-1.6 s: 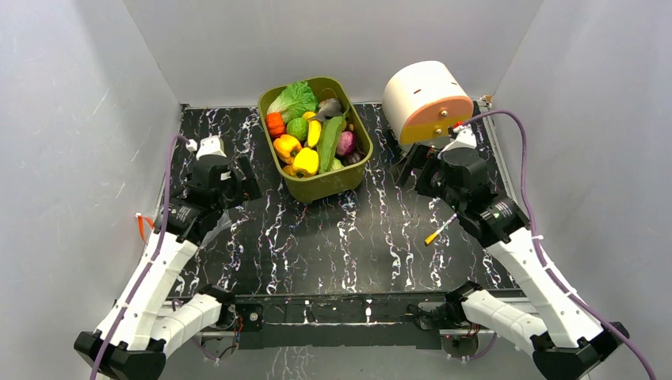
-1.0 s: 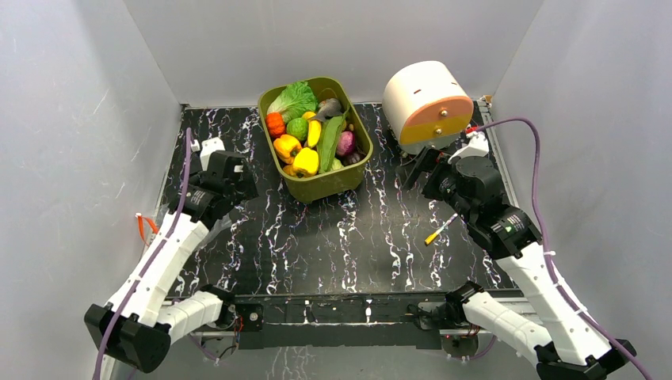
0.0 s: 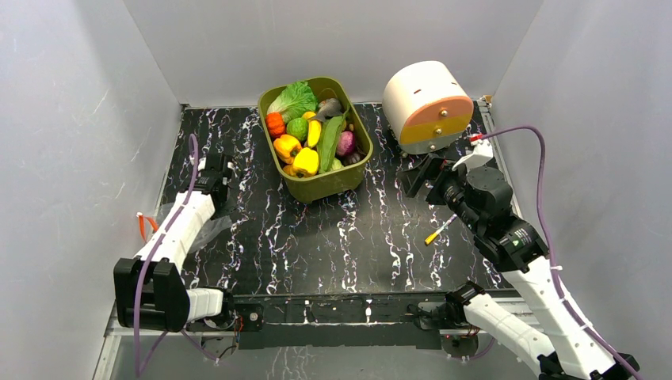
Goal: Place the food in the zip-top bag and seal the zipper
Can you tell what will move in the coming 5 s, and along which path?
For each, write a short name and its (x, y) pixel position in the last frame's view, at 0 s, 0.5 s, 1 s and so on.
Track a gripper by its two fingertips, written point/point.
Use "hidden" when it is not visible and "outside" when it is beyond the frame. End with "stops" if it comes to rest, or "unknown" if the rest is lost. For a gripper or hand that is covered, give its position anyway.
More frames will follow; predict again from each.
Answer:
clear zip-top bag with orange zipper: (187, 228) (222, 223) (258, 218) (280, 228) (291, 226) (297, 222) (323, 205) (328, 200) (319, 206) (327, 204) (336, 211)
robot's left gripper: (220, 215)/(224, 214) (244, 202)/(244, 202) (267, 201)/(267, 201) (278, 211)/(278, 211) (283, 213)/(283, 213) (281, 209)/(286, 209) (282, 210)/(290, 220) (284, 210)/(292, 229) (285, 215)/(291, 240) (286, 222)/(291, 248) (282, 227)/(288, 254)
robot's right gripper: (400, 173)/(428, 176) (397, 181)/(423, 185) (364, 184)/(383, 184) (307, 221)/(319, 209) (294, 223)/(304, 212) (302, 215)/(302, 215) (334, 189)/(334, 189) (345, 182)/(345, 182) (335, 190)/(335, 190) (324, 192)/(324, 192) (349, 186)/(349, 186)

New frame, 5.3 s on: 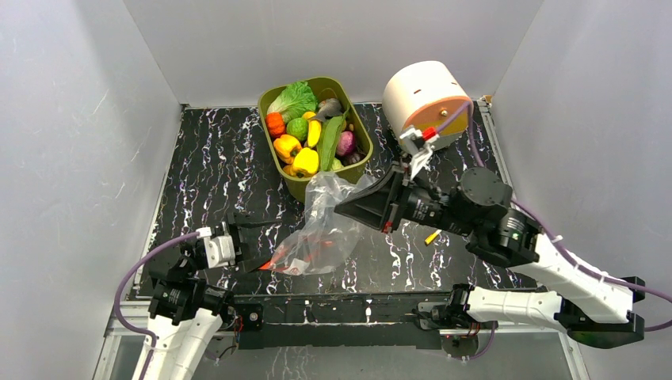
clear zip-top bag with orange zipper: (320, 228) (308, 232) (306, 220) (304, 207) (302, 196) (302, 192) (301, 190) (303, 186) (313, 185) (324, 205) (318, 219)
robot's left gripper: (281, 222)/(287, 246) (286, 238)/(286, 241) (283, 231)/(283, 231) (288, 216)/(288, 216) (282, 207)/(282, 207) (282, 200)/(282, 200) (287, 197)/(287, 197) (292, 200)/(292, 200) (293, 203)/(293, 203) (284, 196)/(289, 200) (285, 200)/(296, 205)
robot's right gripper: (334, 207)/(334, 207) (315, 211)/(315, 211) (344, 195)/(350, 194) (372, 205)/(397, 205) (331, 219)/(356, 213) (309, 195)/(325, 189) (298, 209)/(316, 197) (314, 197)/(323, 192) (356, 182)/(356, 182) (353, 222)/(353, 222) (329, 225)/(329, 225)

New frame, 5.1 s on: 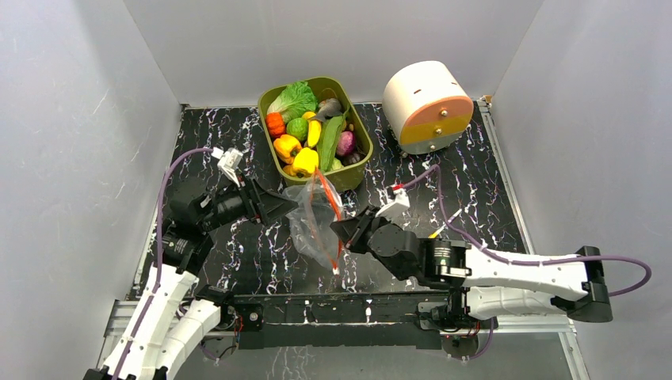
clear zip-top bag with orange zipper: (315, 218) (307, 218) (300, 218) (301, 223) (300, 225) (298, 221) (295, 218) (291, 216) (288, 218) (267, 209) (271, 212)
robot's left gripper: (285, 198)/(296, 203) (283, 207)/(296, 212) (281, 212)/(281, 212) (292, 218)/(292, 218) (290, 212)/(296, 216) (292, 208)/(302, 216) (292, 213)/(292, 214) (284, 208)/(284, 208) (281, 211)/(281, 211) (267, 209)/(267, 209) (260, 208)/(260, 208)
robot's right gripper: (333, 225)/(333, 225) (312, 224)/(312, 224) (307, 226)/(307, 226) (308, 220)/(322, 222) (327, 222)/(327, 222) (315, 215)/(315, 215) (317, 209)/(317, 209) (339, 227)/(340, 228) (312, 193)/(331, 190) (306, 152)/(330, 149) (305, 145)/(319, 145)

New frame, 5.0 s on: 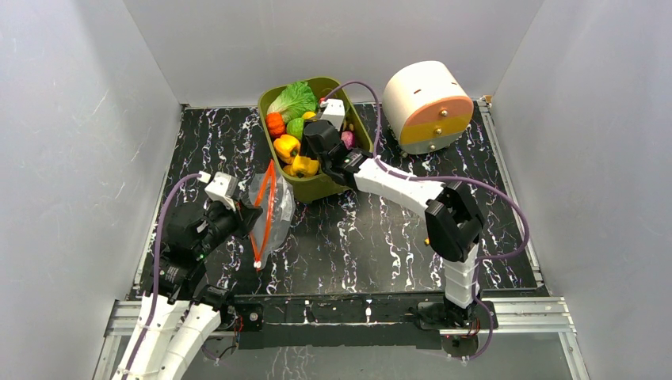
clear zip-top bag with orange zipper: (271, 212) (272, 213) (272, 213) (272, 213) (272, 213) (276, 213) (280, 211) (284, 208) (288, 209) stops
yellow banana: hidden hidden hidden hidden hidden (322, 129) (334, 133) (354, 142) (352, 171) (336, 192) (322, 204)
robot's left gripper: (261, 209)/(261, 209) (262, 210)/(262, 210) (263, 210)/(263, 210) (263, 210)/(263, 210) (263, 210)/(263, 210) (267, 209)/(267, 209) (276, 203)/(276, 203) (279, 202)/(279, 202) (284, 203)/(284, 203) stops
robot's right gripper: (305, 141)/(319, 141) (301, 134)/(316, 136) (306, 128)/(316, 131) (305, 124)/(318, 129) (306, 124)/(315, 129) (315, 129)/(323, 133) (339, 133)/(347, 135) (358, 152)/(366, 153) (355, 183)/(362, 184) (337, 200)/(344, 201) (317, 212)/(325, 212)

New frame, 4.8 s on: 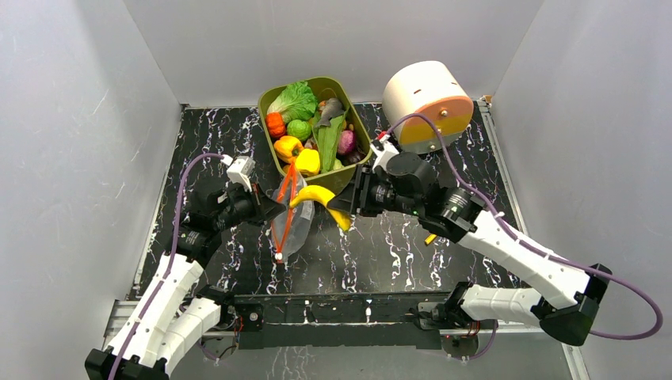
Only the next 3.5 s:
clear zip-top bag with orange zipper: (292, 213) (285, 215) (290, 214) (284, 216) (277, 218) (281, 218) (281, 215) (289, 216)
yellow banana: (323, 203) (320, 207) (311, 199) (314, 203) (318, 208) (306, 210) (301, 202) (311, 206)
robot's left gripper: (284, 206)/(284, 206) (283, 207)/(283, 207) (283, 205)/(283, 205) (281, 206)/(281, 206) (287, 205)/(287, 205) (292, 211)/(292, 211) stops
robot's right gripper: (329, 205)/(336, 206) (325, 210)/(334, 210) (314, 202)/(323, 202) (314, 201)/(324, 200) (322, 211)/(332, 210) (304, 211)/(313, 210) (304, 206)/(313, 207) (308, 204)/(321, 205)

